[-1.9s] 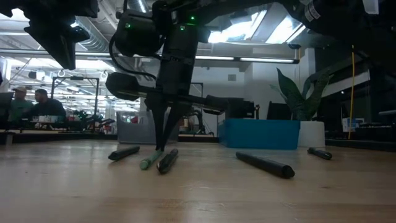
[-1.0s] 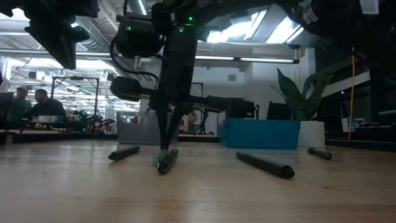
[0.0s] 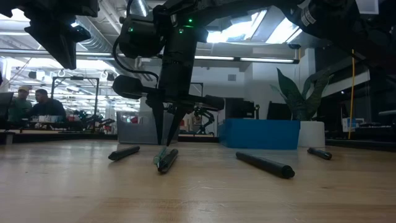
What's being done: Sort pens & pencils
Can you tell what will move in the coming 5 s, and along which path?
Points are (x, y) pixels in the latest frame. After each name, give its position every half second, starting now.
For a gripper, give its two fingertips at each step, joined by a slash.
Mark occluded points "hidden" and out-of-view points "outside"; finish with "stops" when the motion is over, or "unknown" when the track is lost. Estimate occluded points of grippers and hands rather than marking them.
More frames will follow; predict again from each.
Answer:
black pen: (168, 160) (168, 160) (168, 160) (181, 161) (192, 161) stops
robot's right gripper: (160, 143)/(166, 144) (158, 147)/(172, 149) (159, 150)/(173, 152) (162, 150)/(162, 150) (162, 151)/(162, 151) (163, 145)/(163, 145) (163, 143)/(163, 143) (153, 142)/(166, 144) (155, 152)/(169, 154) (169, 156)/(183, 157) (176, 157)/(188, 157)

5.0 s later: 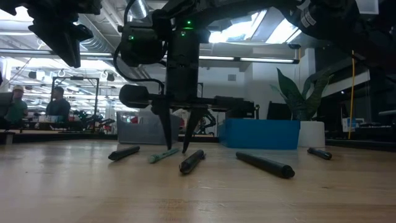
green mechanical pencil: (165, 155) (181, 156) (181, 156) (183, 155) (180, 154) (180, 154) (177, 155) (176, 155) (176, 152) (180, 150) (187, 154)
robot's right gripper: (175, 157)/(188, 157) (183, 157)/(185, 157) (181, 155)/(183, 155) (182, 149)/(183, 149) (175, 146)/(179, 146) (170, 150)/(181, 151) (172, 155)/(176, 155) (174, 151)/(176, 151) (173, 149)/(176, 149) (174, 141)/(175, 141) (175, 141)/(177, 141)

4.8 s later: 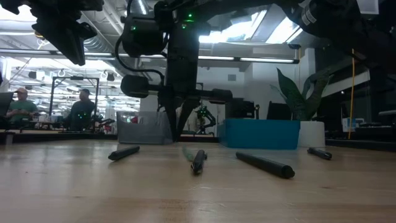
green mechanical pencil: (187, 154) (187, 154) (187, 154) (187, 154) (188, 154) (193, 142) (199, 127) (206, 112) (217, 95) (224, 88) (232, 92)
robot's right gripper: (174, 140)/(175, 141) (177, 141)/(183, 141) (180, 150)/(194, 150) (180, 155)/(188, 156) (181, 154)/(185, 154) (178, 147)/(182, 147) (183, 136)/(187, 136) (202, 113)/(205, 113) (211, 98)/(214, 98) (217, 88)/(219, 89) (226, 93)/(228, 93)

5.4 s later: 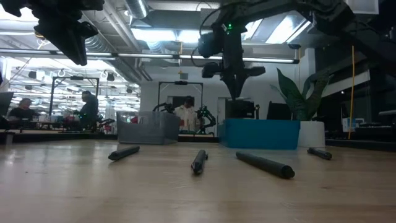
green mechanical pencil: (239, 99) (246, 106) (252, 113) hidden hidden hidden hidden hidden hidden hidden hidden
robot's left gripper: (85, 66)/(81, 65) (90, 64)/(86, 63) (94, 64)/(90, 63) (94, 64)/(91, 63) (94, 64)/(90, 63) (86, 68)/(81, 67) (87, 62)/(84, 60) (102, 72)/(100, 69) (95, 112)/(96, 110) (148, 106)/(154, 101) (172, 83)/(179, 77)
robot's right gripper: (234, 100)/(236, 100) (246, 112)/(248, 111) (246, 115)/(249, 115) (242, 116)/(249, 115) (233, 110)/(241, 110) (210, 66)/(218, 68) (221, 39)/(231, 42) (209, 46)/(215, 47) (232, 8)/(237, 9) (245, 1)/(249, 2) outside

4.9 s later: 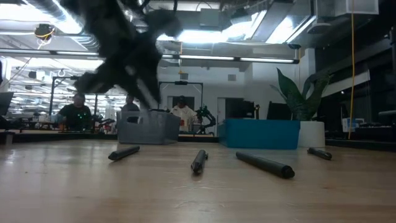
robot's left gripper: (154, 108)/(161, 102) (204, 48)/(209, 40) (177, 77)/(184, 71) (145, 105)/(151, 103) (139, 107)/(140, 106) (127, 107)/(133, 107) (125, 120)/(135, 119) (128, 127)/(139, 127) (123, 142)/(134, 142) (127, 146)/(138, 146) (126, 151)/(137, 151)
robot's right gripper: (253, 1)/(256, 1) outside outside outside stops

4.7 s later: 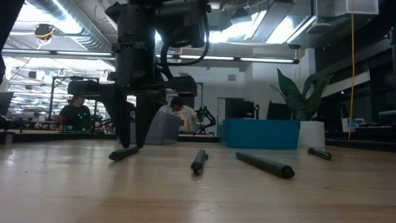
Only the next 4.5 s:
black pen: (124, 153) (120, 153) (118, 152) (118, 152) (120, 152) (124, 138) (128, 113) (133, 88) (140, 84) (145, 95)
robot's left gripper: (128, 149)/(139, 149) (122, 153)/(133, 154) (121, 153)/(132, 154) (125, 153)/(130, 153) (126, 152)/(130, 153) (127, 150)/(130, 150) (133, 111)/(136, 111) (139, 81)/(142, 81) (141, 85)/(143, 86) (147, 95)/(149, 96)

